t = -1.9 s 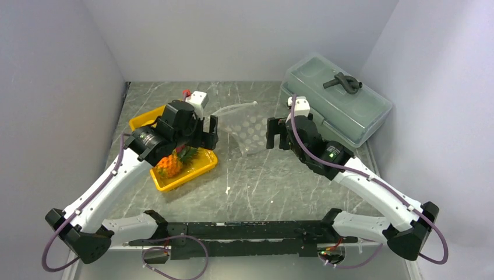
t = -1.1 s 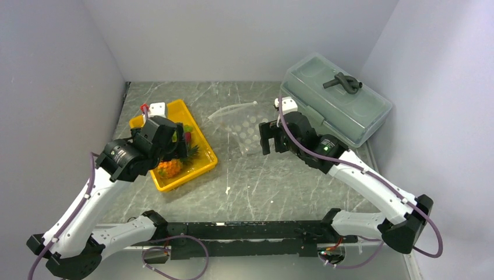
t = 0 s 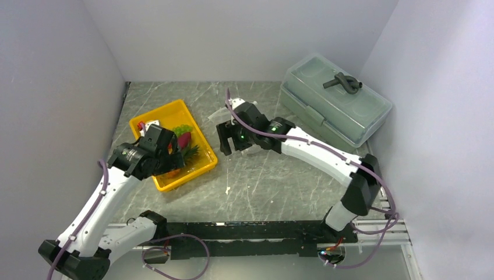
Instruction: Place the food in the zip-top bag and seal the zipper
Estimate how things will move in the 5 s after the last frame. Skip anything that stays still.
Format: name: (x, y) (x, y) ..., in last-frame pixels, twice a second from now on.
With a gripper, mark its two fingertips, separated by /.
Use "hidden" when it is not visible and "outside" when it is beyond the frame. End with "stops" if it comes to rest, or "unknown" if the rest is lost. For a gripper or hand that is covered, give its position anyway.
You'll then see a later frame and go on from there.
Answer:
clear dotted zip-top bag: (244, 127) (244, 127) (244, 127) (244, 127) (244, 127) (245, 127) (247, 128) (252, 131) (256, 136) (256, 146) (253, 152)
robot's left gripper: (153, 172)/(179, 164) (157, 176)/(181, 167) (158, 176)/(183, 168) (160, 175)/(185, 167) (160, 175)/(185, 167) (161, 175)/(185, 167) (170, 170)/(193, 162) (180, 160)/(201, 151) (189, 150)/(206, 138) (195, 139)/(209, 126) (202, 142)/(213, 127)
robot's right gripper: (222, 149)/(240, 141) (210, 146)/(225, 140) (217, 136)/(237, 128) (231, 139)/(250, 130) (236, 142)/(249, 135) (246, 140)/(246, 140) (253, 137)/(253, 137) (261, 142)/(261, 142) (267, 151)/(267, 151) (269, 164)/(269, 164) (267, 169)/(267, 169)

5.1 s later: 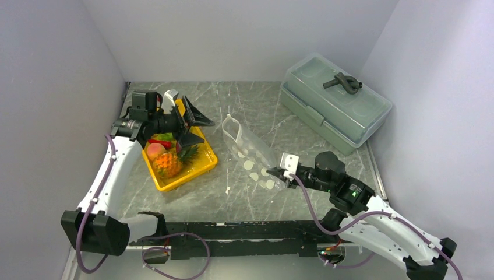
clear dotted zip-top bag: (252, 153) (249, 156) (246, 158) (243, 157) (239, 156) (235, 154) (232, 153) (225, 153) (207, 148) (186, 142) (165, 138)
robot's left gripper: (204, 140)/(214, 124) (208, 136)/(216, 119) (210, 135)/(217, 121) (216, 143)/(221, 134) (213, 152)/(218, 145) (213, 157)/(217, 152) (213, 158)/(213, 158) (208, 158)/(208, 158) (196, 143)/(196, 143) (178, 140)/(178, 140) (154, 138)/(154, 138)
robot's right gripper: (267, 171)/(267, 171) (267, 173)/(267, 173) (263, 175)/(263, 175) (262, 173)/(262, 173) (259, 173)/(259, 173) (254, 170)/(254, 170) (254, 168)/(254, 166) (255, 172)/(259, 157) (252, 162)/(263, 142) (239, 136)/(256, 120) (218, 132)/(234, 123)

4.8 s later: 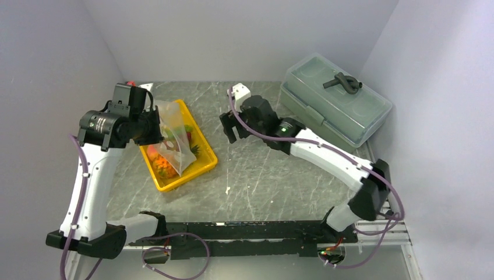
clear dotted zip-top bag: (171, 137) (150, 140) (140, 141) (139, 142) (139, 142) (143, 143) (148, 142) (155, 142) (160, 143) (163, 144) (164, 145)
yellow tray of toy food: (173, 145) (173, 145) (173, 145) (174, 145) (182, 145) (205, 144) (227, 147) (250, 145) (257, 146) stops
robot's left gripper: (162, 139)/(162, 139) (138, 140)/(138, 140) (126, 145)/(126, 145) (124, 147)/(124, 147) (125, 147)/(125, 147) (129, 146)/(129, 146) (134, 144)/(134, 144) (143, 144)/(143, 144) (147, 145)/(147, 145) stops
robot's right gripper: (225, 131)/(242, 119) (210, 139)/(224, 133) (203, 146)/(213, 143) (205, 150)/(211, 148) (213, 150)/(215, 149) (235, 151)/(237, 151) (258, 155)/(261, 154) (284, 156)/(287, 156) (288, 159)/(290, 158) (287, 156)/(300, 153) (281, 139)/(296, 138)

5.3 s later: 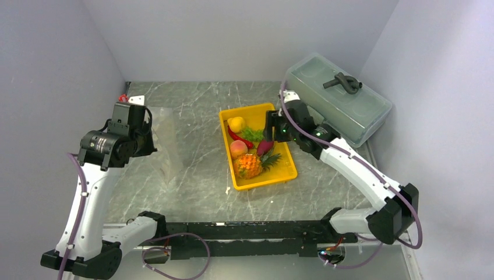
clear dotted zip-top bag: (164, 145) (166, 147) (167, 149) (168, 150) (168, 150) (168, 150) (168, 150) (169, 150) (172, 149) (176, 144) (183, 142)
yellow tray of toy food: (258, 146) (258, 146) (258, 146) (258, 146) (258, 146) (258, 146) (261, 148) (277, 152) (281, 154) stops
robot's left gripper: (149, 147)/(149, 147) (151, 149)/(151, 149) (152, 152)/(152, 152) (151, 154)/(151, 154) (151, 154)/(151, 154) (151, 154)/(151, 154) (151, 154)/(151, 154) (154, 154)/(154, 154) (158, 150)/(158, 150) (160, 146)/(160, 146) (172, 144)/(172, 144)
robot's right gripper: (264, 133)/(279, 131) (232, 139)/(247, 136) (217, 153)/(230, 149) (216, 162)/(230, 159) (221, 164)/(234, 161) (229, 168)/(233, 167) (234, 168)/(236, 168) (249, 172)/(251, 172) (250, 170)/(256, 170) (244, 152)/(254, 152) (223, 141)/(225, 141)

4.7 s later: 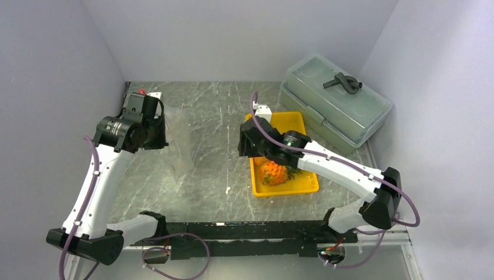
clear dotted zip-top bag: (177, 142) (185, 142) (190, 144) (191, 146) (190, 147) stops
robot's left gripper: (163, 144)/(163, 144) (176, 143)/(176, 143) (182, 142)/(182, 142) (184, 142)/(184, 142) (183, 145)/(183, 145) (185, 151)/(185, 151) (186, 153)/(186, 153) (187, 154)/(187, 154) (185, 155)/(185, 155) (181, 151)/(181, 151) (178, 150)/(178, 150)
robot's right gripper: (239, 148)/(249, 147) (212, 138)/(212, 138) (192, 147)/(192, 147) (188, 155)/(188, 155) (202, 145)/(202, 145) (204, 137)/(204, 137) (195, 140)/(195, 140) (207, 137)/(207, 137) (222, 136)/(222, 136) (221, 136)/(222, 136) (216, 134)/(221, 134)

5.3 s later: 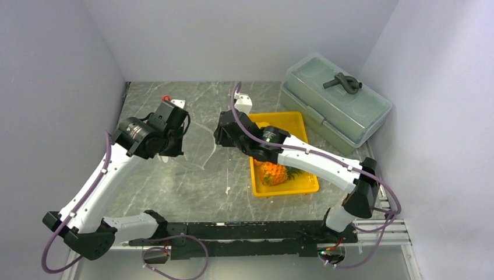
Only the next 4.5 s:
clear dotted zip-top bag: (187, 149) (186, 153) (186, 153) (186, 153) (186, 155) (185, 158) (186, 157) (199, 155) stops
robot's left gripper: (176, 150)/(176, 150) (177, 150)/(177, 150) (177, 150)/(177, 150) (178, 151)/(178, 151) (178, 151)/(184, 151) (178, 146)/(186, 146) (177, 145)/(190, 146) (178, 148)/(190, 149) (179, 148)/(187, 149) (183, 147)/(183, 147)
robot's right gripper: (215, 133)/(221, 133) (213, 132)/(225, 131) (201, 143)/(214, 139) (198, 145)/(206, 142) (204, 141)/(204, 141) (204, 140)/(204, 140) (205, 142)/(205, 141) (205, 142)/(205, 142) (205, 142)/(205, 141) (208, 144)/(209, 144)

